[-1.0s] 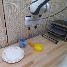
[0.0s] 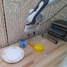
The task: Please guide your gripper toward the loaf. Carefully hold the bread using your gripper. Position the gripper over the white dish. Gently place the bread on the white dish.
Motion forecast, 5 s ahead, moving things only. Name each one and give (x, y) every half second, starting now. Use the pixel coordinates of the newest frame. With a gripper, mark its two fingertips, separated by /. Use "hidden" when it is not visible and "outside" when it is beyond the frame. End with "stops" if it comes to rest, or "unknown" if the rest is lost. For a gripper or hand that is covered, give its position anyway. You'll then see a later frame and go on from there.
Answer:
golden-brown bread loaf: (31, 44) (31, 44) (32, 44) (32, 44) (32, 44) (32, 41) (32, 36) (26, 38) (20, 40) (13, 47) (13, 52)
gripper: (34, 34)/(30, 35) (35, 38)/(30, 40) (35, 41)/(30, 43) (35, 43)/(30, 44) (34, 44)/(31, 45) (34, 41)/(31, 42) (34, 34)/(31, 35) (29, 33)/(26, 33) (22, 38)/(18, 39) (13, 47)/(9, 48) (12, 53)/(8, 55)

